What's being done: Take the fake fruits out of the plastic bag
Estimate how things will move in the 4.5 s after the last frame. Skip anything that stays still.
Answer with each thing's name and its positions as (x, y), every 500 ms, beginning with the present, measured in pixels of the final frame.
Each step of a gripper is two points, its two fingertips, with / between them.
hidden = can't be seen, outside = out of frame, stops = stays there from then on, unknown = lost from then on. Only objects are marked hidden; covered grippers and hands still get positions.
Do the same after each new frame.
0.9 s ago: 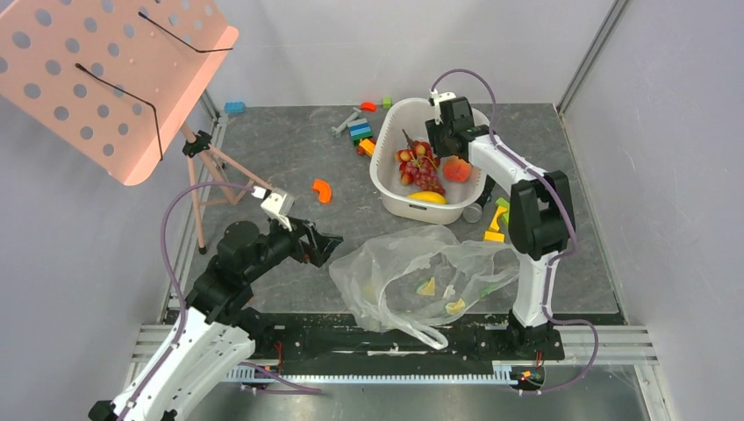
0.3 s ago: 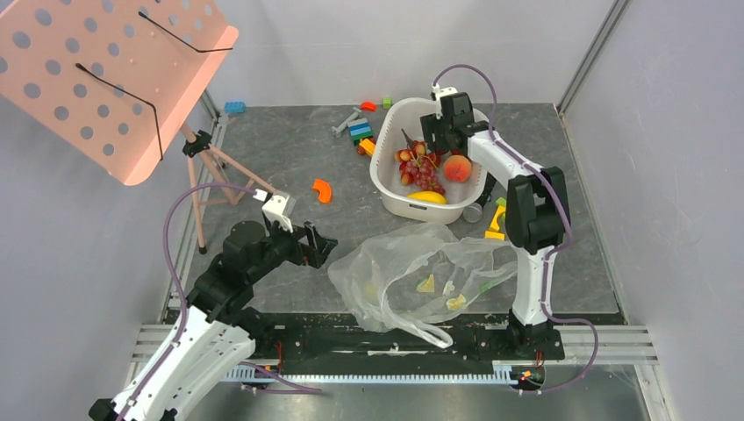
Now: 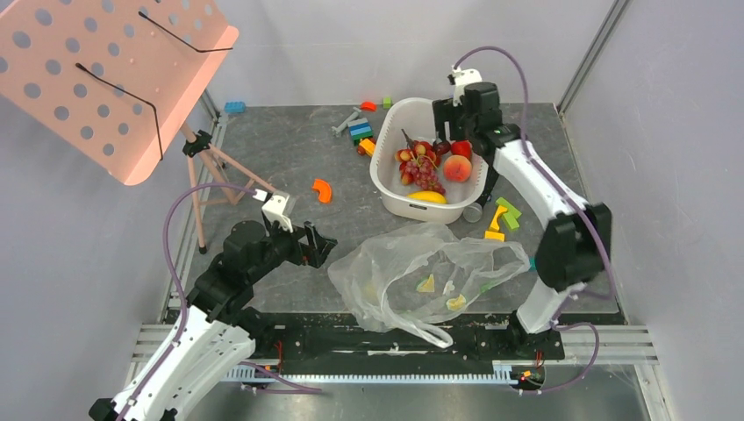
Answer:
translucent plastic bag: (420, 277) (420, 277) (421, 277) (421, 276) (395, 251) (369, 228) (358, 242) stops
robot's left gripper: (307, 230)/(335, 239) (328, 231)/(349, 247) (377, 253)/(396, 282) (390, 252)/(411, 281) (384, 242)/(384, 242) (355, 201)/(355, 201) (320, 181)/(349, 200) (333, 203)/(358, 230) (334, 206)/(361, 229) (294, 210)/(328, 221)
robot's right gripper: (439, 129)/(468, 122) (454, 185)/(485, 174) (468, 198)/(502, 188) (479, 197)/(515, 188) (482, 198)/(518, 189) (487, 197)/(525, 189) (486, 199)/(524, 190) (483, 202)/(521, 193) (479, 209)/(516, 200) (480, 221)/(516, 212)

